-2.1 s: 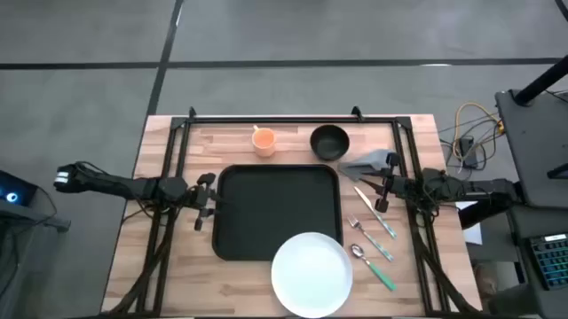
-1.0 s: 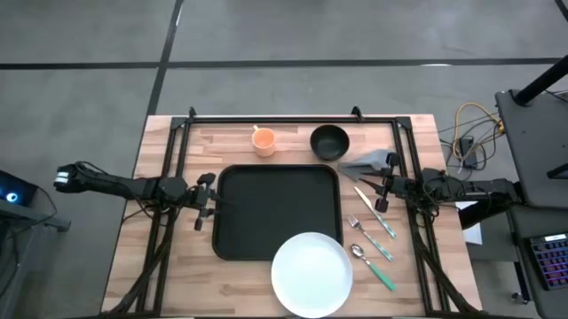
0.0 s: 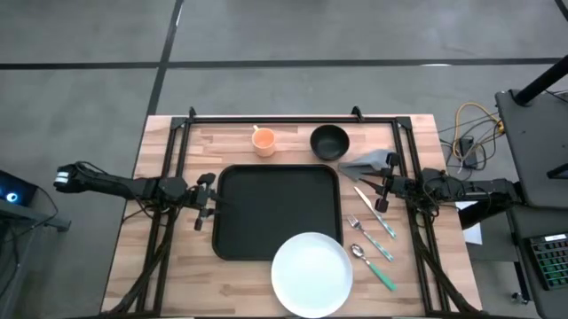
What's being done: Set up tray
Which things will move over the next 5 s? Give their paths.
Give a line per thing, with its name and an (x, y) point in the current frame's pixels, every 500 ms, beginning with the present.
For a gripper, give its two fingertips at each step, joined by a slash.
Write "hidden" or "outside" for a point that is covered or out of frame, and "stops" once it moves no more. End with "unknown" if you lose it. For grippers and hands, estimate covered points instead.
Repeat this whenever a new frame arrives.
robot's left gripper: (230, 205)/(229, 211) (230, 205)/(229, 211) (230, 205)/(229, 211) (230, 205)/(229, 211) (230, 205)/(229, 211) (230, 205)/(229, 211) (230, 205)/(229, 211) (230, 178)/(231, 184) (225, 148)/(228, 153) (244, 139)/(245, 143) (260, 143)/(261, 148)

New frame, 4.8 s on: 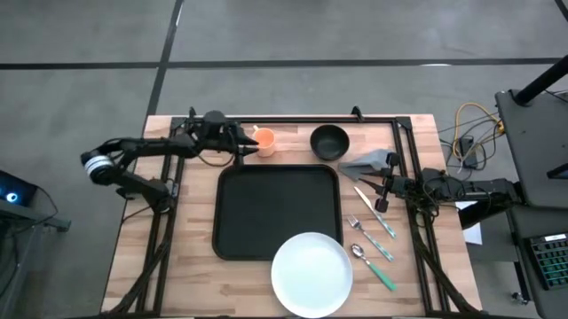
peach mug: (264, 142) (264, 142) (264, 142) (264, 142) (264, 142) (263, 142) (263, 142) (261, 140) (253, 146) (235, 161) (233, 166)
robot's left gripper: (258, 143)/(258, 148) (260, 141)/(260, 146) (257, 145)/(258, 149) (257, 143)/(257, 148) (255, 144)/(255, 149) (257, 141)/(257, 146) (263, 145)/(263, 150) (260, 148)/(260, 148) (251, 159)/(251, 159) (234, 169)/(234, 169) (229, 180)/(229, 180)

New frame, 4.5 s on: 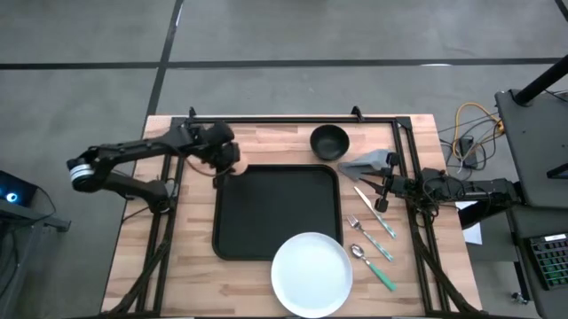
peach mug: (235, 161) (233, 166) (232, 170) stops
robot's left gripper: (234, 169)/(234, 169) (229, 180)/(229, 180) (231, 181)/(231, 182) (231, 182)/(231, 185) (231, 181)/(231, 185) (229, 177)/(229, 181) (236, 164)/(236, 168) (239, 181)/(238, 185) (228, 182)/(226, 187) (227, 187)/(226, 191) (224, 199)/(222, 204)

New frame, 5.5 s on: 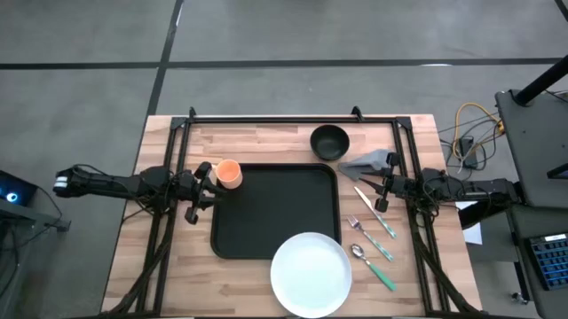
robot's right gripper: (359, 177)/(360, 174) (359, 177)/(360, 174) (359, 177)/(360, 174) (359, 177)/(360, 174) (359, 177)/(360, 174) (359, 177)/(360, 174) (362, 176)/(363, 172) (365, 171)/(365, 168) (351, 185)/(351, 182) (343, 204)/(343, 201) (337, 217)/(336, 214)

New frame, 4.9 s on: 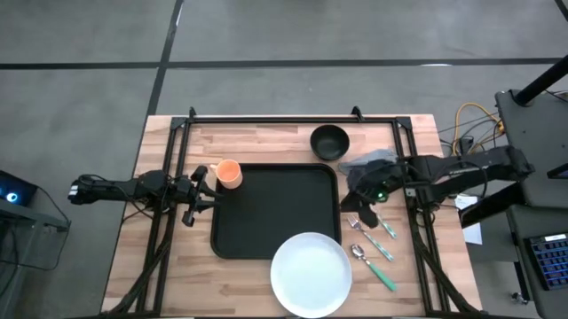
white plate: (311, 275) (311, 275) (311, 275) (311, 275) (311, 275) (311, 275) (312, 272) (306, 264) (287, 251) (264, 233) (258, 221)
robot's right gripper: (339, 212)/(339, 209) (331, 230)/(331, 226) (322, 240)/(322, 234) (321, 244)/(321, 233) (318, 239)/(319, 228) (316, 239)/(317, 229) (315, 232)/(315, 230) (313, 227)/(313, 227) (301, 216)/(301, 216) (288, 205)/(288, 205) (289, 196)/(289, 196)

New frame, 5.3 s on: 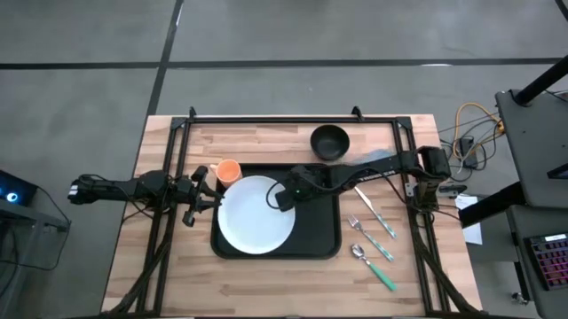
white plate: (257, 214) (250, 221) (247, 221) (251, 220) stops
robot's right gripper: (288, 197)/(288, 197) (279, 202)/(279, 202) (275, 200)/(275, 200) (281, 201)/(282, 201) (278, 202)/(283, 198) (277, 197)/(284, 192) (289, 179)/(296, 173) (304, 165)/(309, 159) (309, 155)/(314, 148) (311, 157)/(316, 150) (314, 155)/(316, 151)

